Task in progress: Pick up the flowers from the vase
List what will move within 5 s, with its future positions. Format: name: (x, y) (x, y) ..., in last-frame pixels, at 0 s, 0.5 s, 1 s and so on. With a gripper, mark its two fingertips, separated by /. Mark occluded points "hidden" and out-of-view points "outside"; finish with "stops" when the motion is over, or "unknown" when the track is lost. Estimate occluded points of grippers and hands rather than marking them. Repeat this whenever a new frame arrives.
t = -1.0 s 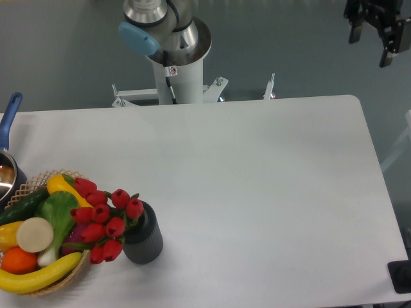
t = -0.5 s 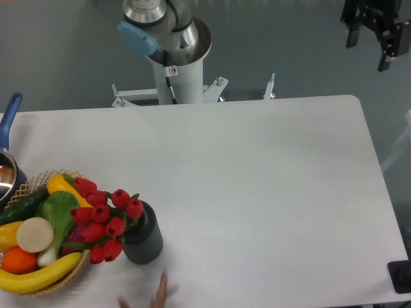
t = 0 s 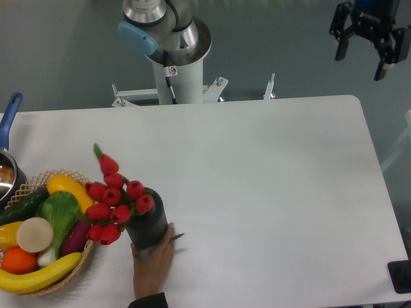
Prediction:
gripper: (381, 75)/(343, 58) (371, 88)/(324, 78) (332, 124)/(285, 114) (286, 173)/(241, 160) (225, 202)/(187, 181) (189, 199)/(156, 175) (162, 208)/(135, 179) (158, 210)/(132, 182) (153, 216)/(128, 187) (145, 222)/(121, 191) (139, 219)/(122, 199)

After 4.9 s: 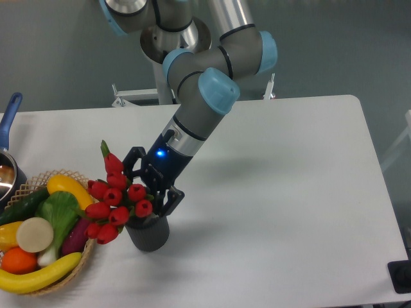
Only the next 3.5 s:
red tulip bouquet: (116, 201) (116, 205) (119, 205) (117, 195) (117, 187) (121, 176) (137, 146) (223, 142)
gripper: (142, 220)/(121, 194) (136, 218)/(124, 203) (138, 216)/(128, 204) (130, 208)/(118, 195) (129, 201)/(115, 187) (135, 196)/(118, 182) (144, 167)/(125, 153) (231, 164)/(210, 153)

